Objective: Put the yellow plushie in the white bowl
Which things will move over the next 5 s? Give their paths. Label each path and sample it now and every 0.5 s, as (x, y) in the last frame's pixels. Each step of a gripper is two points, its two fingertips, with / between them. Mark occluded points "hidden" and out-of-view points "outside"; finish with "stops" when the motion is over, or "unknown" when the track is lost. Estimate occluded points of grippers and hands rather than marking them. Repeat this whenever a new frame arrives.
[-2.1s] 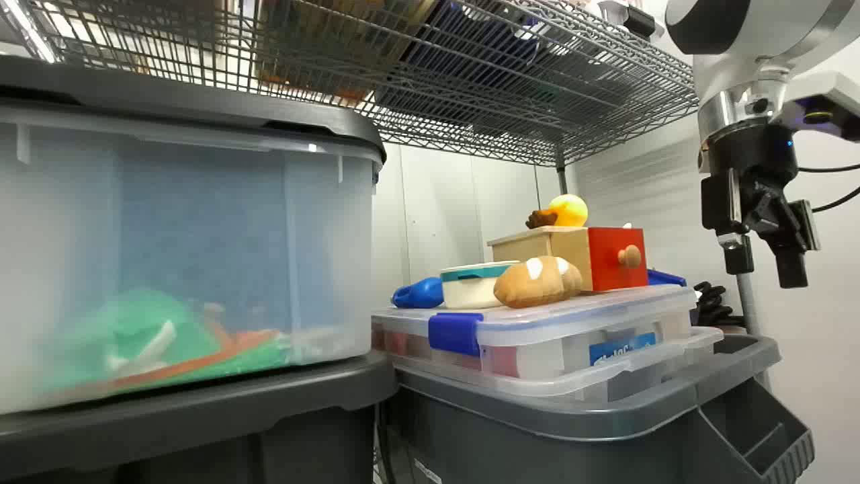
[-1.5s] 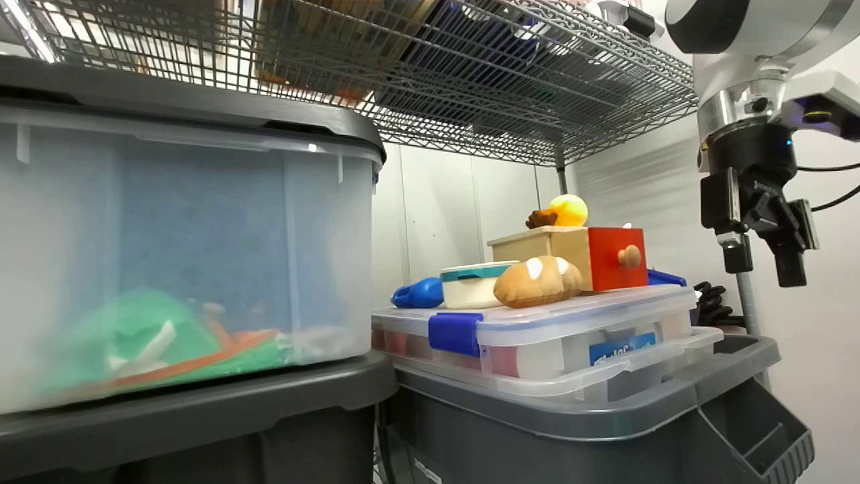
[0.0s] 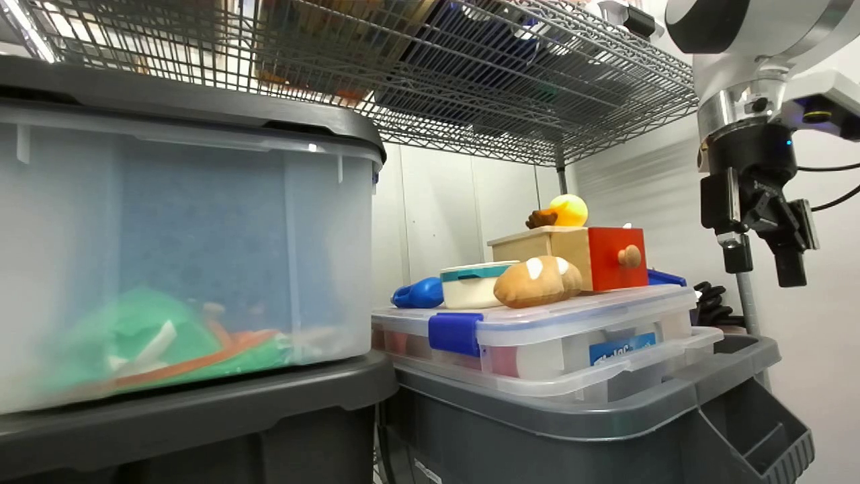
gripper: (792, 288)/(743, 275) (792, 288)/(743, 275) (792, 288)/(743, 275) (794, 292)/(745, 279) (764, 278)/(719, 267) (697, 257)/(650, 247) (669, 242)/(625, 234) (642, 217)/(600, 209) (620, 212)/(582, 207) (603, 210)/(569, 204) (600, 213)/(566, 208)

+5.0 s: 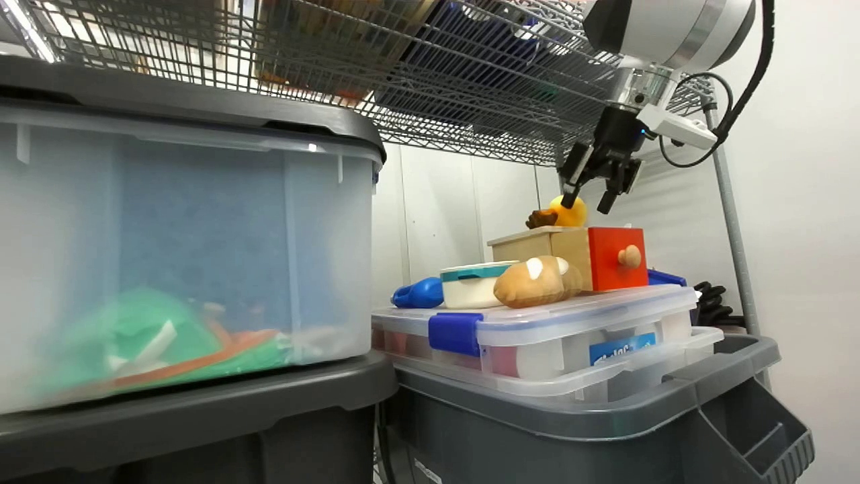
yellow plushie with brown feet: (562, 212) (562, 212) (562, 212) (565, 214) (564, 214) (565, 214) (568, 211) (578, 202) (584, 198) (588, 198) (597, 203)
gripper: (600, 213)/(566, 208) (594, 214)/(561, 210) (586, 214)/(554, 209) (575, 227)/(555, 225) (567, 225)/(558, 224) (567, 225)/(559, 224) (571, 222)/(563, 221) (581, 208)/(574, 206) (586, 206)/(578, 204) (590, 206)/(582, 204) (599, 212)/(591, 210)

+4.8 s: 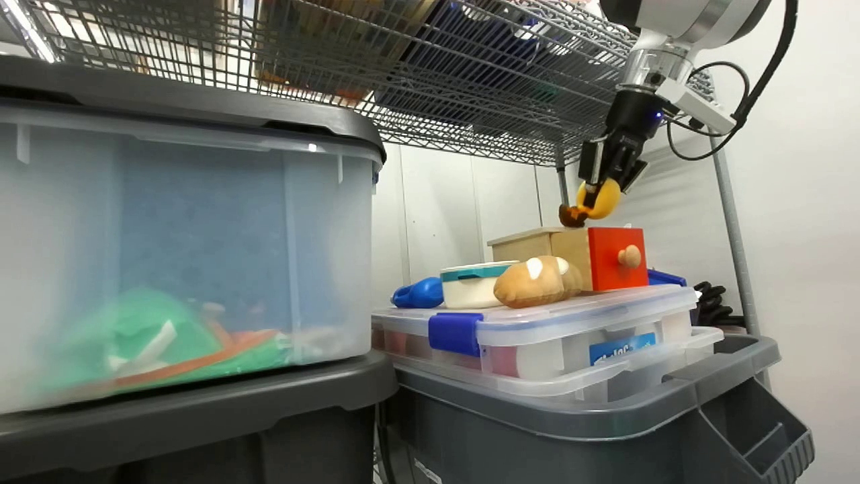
yellow plushie with brown feet: (594, 202) (602, 205) (606, 208) (603, 210) (599, 211) (592, 210) (568, 200) (564, 199) (559, 198) (550, 196) (536, 192)
gripper: (596, 211)/(588, 209) (603, 216)/(595, 214) (606, 218)/(598, 216) (603, 223)/(595, 221) (599, 225)/(591, 222) (592, 224)/(585, 221) (564, 209)/(556, 206) (557, 208)/(550, 204) (557, 208)/(549, 204) (542, 200)/(534, 197) (526, 189)/(519, 185)

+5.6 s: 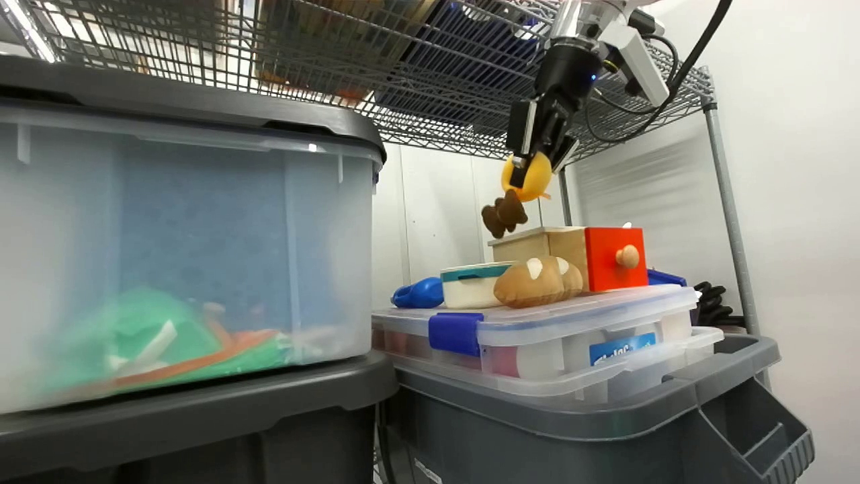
yellow plushie with brown feet: (520, 188) (519, 187) (518, 184) (517, 182) (512, 193) (506, 202) (497, 209) (487, 216) (479, 224) (477, 239) (478, 276)
gripper: (524, 192)/(516, 188) (520, 189)/(512, 186) (520, 188)/(512, 184) (518, 183)/(510, 179) (513, 184)/(505, 180) (505, 207)/(497, 204) (494, 209)/(486, 206) (486, 218)/(478, 215) (479, 226)/(470, 223) (489, 219)/(462, 211) (496, 217)/(462, 208)

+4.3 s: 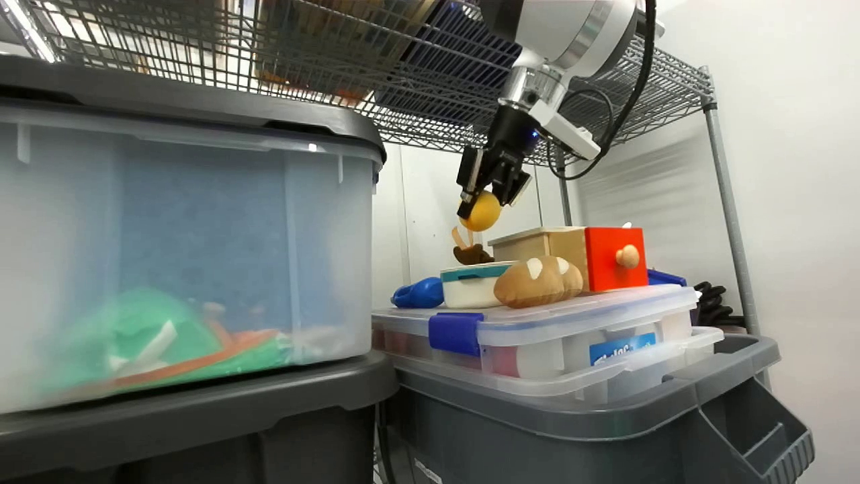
yellow plushie with brown feet: (477, 223) (478, 272) stops
gripper: (484, 223)/(463, 217) (496, 217)/(462, 207) (504, 217)/(470, 207) (513, 208)/(480, 195) (523, 205)/(490, 191) (550, 202)/(516, 187) (583, 199)/(549, 182) (635, 192)/(604, 176) (707, 201)/(684, 186) (757, 228)/(733, 218) (786, 259)/(746, 253)

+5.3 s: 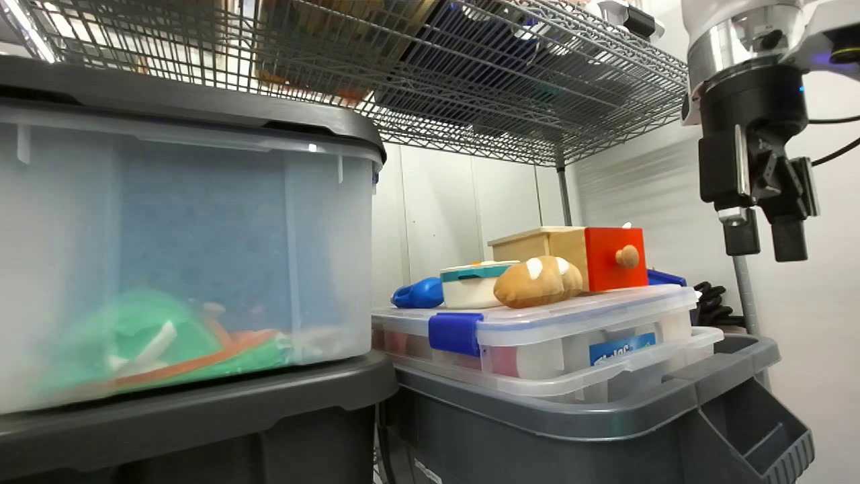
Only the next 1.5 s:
gripper: (790, 262)/(746, 257) (785, 245)/(742, 238) (775, 219)/(731, 209) (764, 217)/(719, 203)

